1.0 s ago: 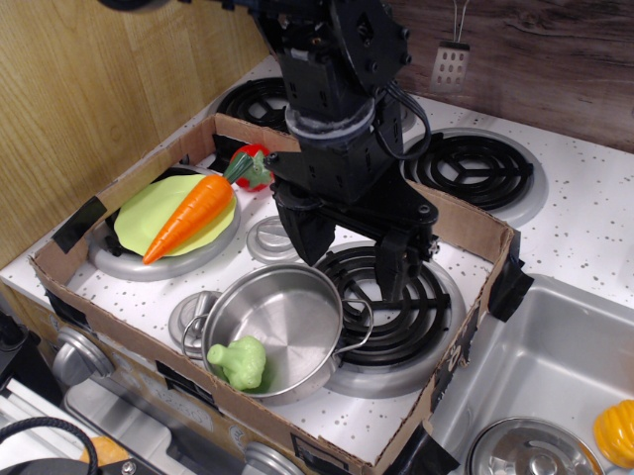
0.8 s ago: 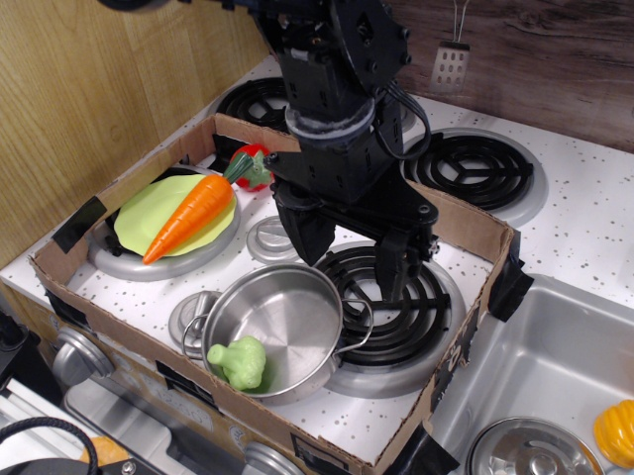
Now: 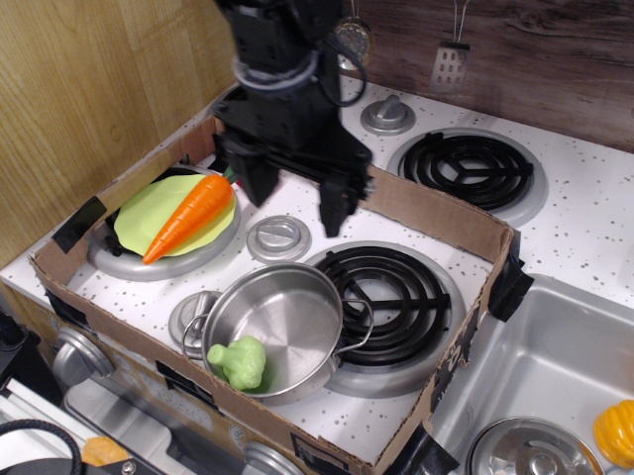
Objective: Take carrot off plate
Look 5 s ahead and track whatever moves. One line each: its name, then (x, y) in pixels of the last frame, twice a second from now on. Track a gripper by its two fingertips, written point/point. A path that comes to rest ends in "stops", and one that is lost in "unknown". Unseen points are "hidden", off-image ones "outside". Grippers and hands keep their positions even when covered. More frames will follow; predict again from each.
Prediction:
orange toy carrot: (196, 210) (196, 210) (196, 210) (196, 210) (194, 209) (194, 203) (190, 192) (231, 172) (319, 243) (384, 293) (422, 321)
black robot gripper: (258, 205)/(332, 236) (188, 171)/(258, 196) (155, 172)/(217, 190) (162, 186)/(217, 205) (164, 202)/(214, 220) (169, 197)/(214, 214) (174, 186)/(215, 202) (214, 169)/(262, 181) (290, 238)/(350, 247) (355, 284)/(418, 296) (394, 312)/(458, 326)

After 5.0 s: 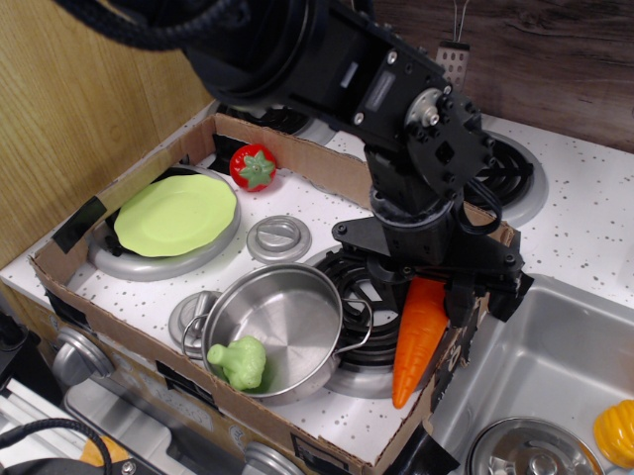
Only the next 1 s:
orange toy carrot: (422, 321) (416, 358) (406, 380)
black robot gripper: (394, 312)/(458, 326) (379, 277)/(471, 306) (395, 235)/(491, 267)

